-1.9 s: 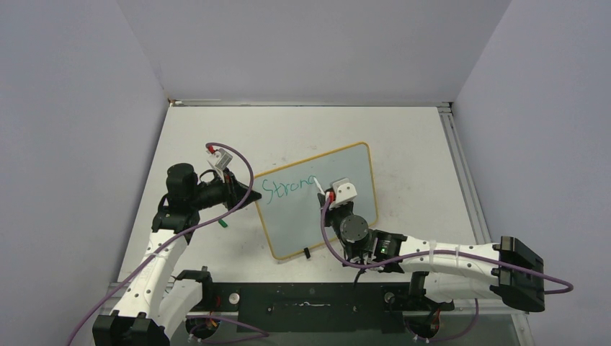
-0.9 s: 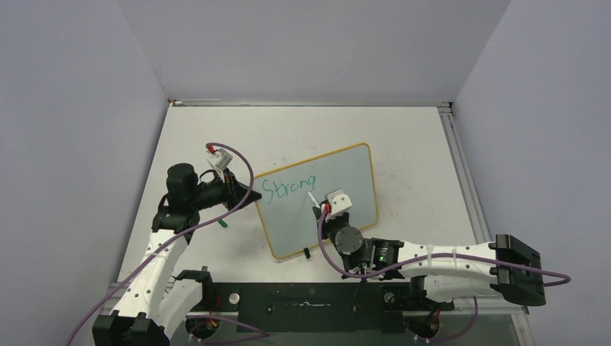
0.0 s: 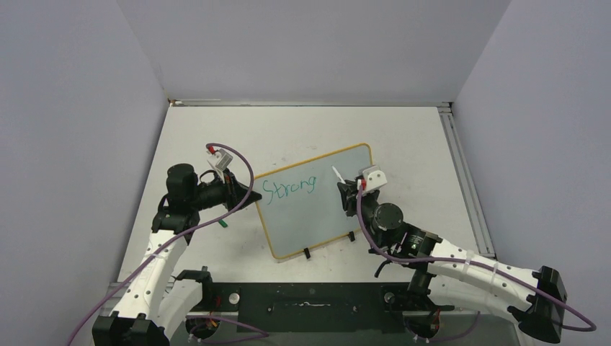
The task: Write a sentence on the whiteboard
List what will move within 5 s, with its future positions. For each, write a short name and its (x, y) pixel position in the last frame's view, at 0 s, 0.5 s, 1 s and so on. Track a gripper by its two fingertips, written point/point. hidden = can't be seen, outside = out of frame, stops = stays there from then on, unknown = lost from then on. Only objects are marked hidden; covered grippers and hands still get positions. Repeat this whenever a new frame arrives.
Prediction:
robot's right gripper: (339, 183)/(344, 181) (333, 186)/(338, 184) (332, 188)/(336, 186) (338, 185)/(342, 183) (337, 185)/(341, 183) (333, 181)/(338, 178) (334, 187)/(338, 185) (336, 196)/(341, 194) (339, 182)/(344, 180) (339, 176)/(343, 174) (338, 189)/(342, 187)

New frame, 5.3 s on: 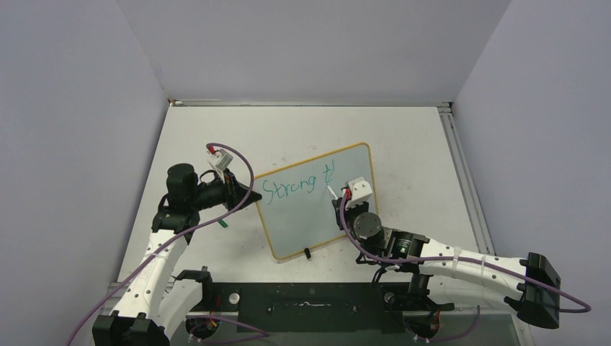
white marker pen: (337, 200) (340, 194) (342, 191) (343, 191) (345, 194) (350, 191) (350, 186) stops
robot's right gripper: (335, 200)/(339, 198) (338, 193)/(342, 191) (340, 190)/(344, 189) (341, 191)/(346, 190) (343, 195)/(348, 194) (348, 192)/(353, 191) (347, 187)/(351, 186) (345, 184)/(350, 183) (348, 187)/(353, 186) (349, 190)/(353, 189) (349, 185)/(353, 184)

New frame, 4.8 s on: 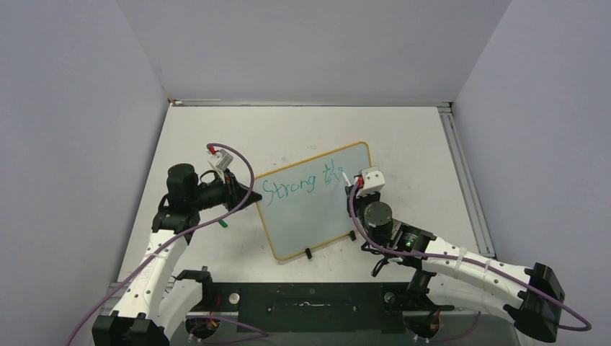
white marker pen: (350, 186) (353, 184) (353, 184) (355, 187) (356, 183) (355, 182) (360, 181) (361, 180) stops
robot's right gripper: (348, 187)/(352, 185) (351, 184)/(355, 183) (351, 184)/(356, 183) (353, 188)/(358, 187) (354, 184)/(359, 183) (352, 183)/(357, 181) (358, 180)/(363, 179) (359, 180)/(363, 179) (361, 185)/(366, 184) stops

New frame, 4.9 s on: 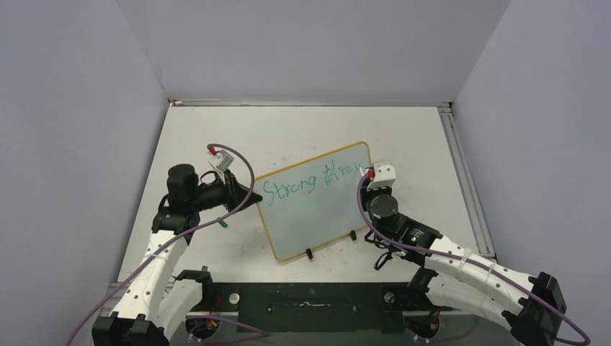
white marker pen: (365, 182) (366, 183) (372, 177) (371, 176) (370, 178) (370, 180) (368, 175) (368, 179) (362, 190) (368, 179) (371, 169)
robot's right gripper: (362, 182)/(367, 181) (365, 184)/(370, 183) (369, 177)/(374, 176) (368, 175)/(373, 174) (365, 177)/(370, 176) (367, 180)/(372, 179) (366, 175)/(371, 174) (364, 180)/(369, 179) (357, 194)/(362, 193) (360, 181)/(365, 180) (371, 168)/(376, 168)

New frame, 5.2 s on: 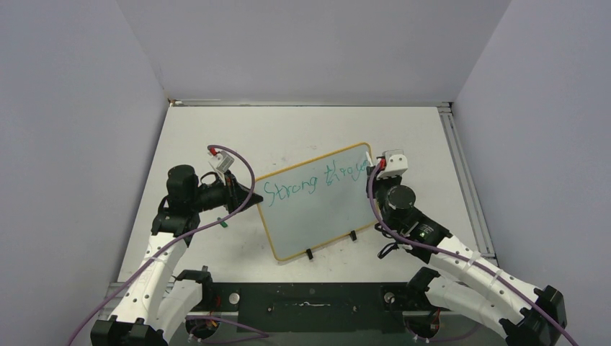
white marker pen: (371, 167) (371, 168) (373, 174) (372, 181) (370, 182) (371, 178) (373, 178) (374, 181) (375, 183) (369, 186) (342, 206)
robot's right gripper: (369, 167)/(374, 166) (369, 166)/(373, 166) (370, 174)/(375, 173) (368, 183)/(373, 183) (368, 181)/(372, 180) (369, 178)/(374, 177) (371, 177)/(375, 177) (371, 181)/(376, 181) (373, 183)/(377, 182) (371, 181)/(376, 180) (331, 217)/(334, 214)

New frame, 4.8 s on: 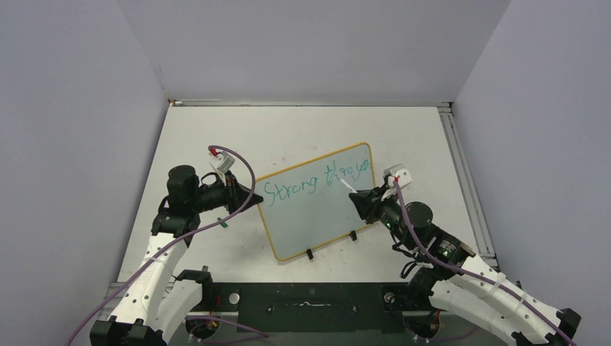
white marker pen: (355, 192) (326, 217) (303, 235) (297, 237) (295, 239) (297, 238) (298, 241) (299, 241) (298, 237) stops
robot's right gripper: (350, 194)/(354, 192) (306, 241)/(309, 237) (297, 239)/(300, 236) stops

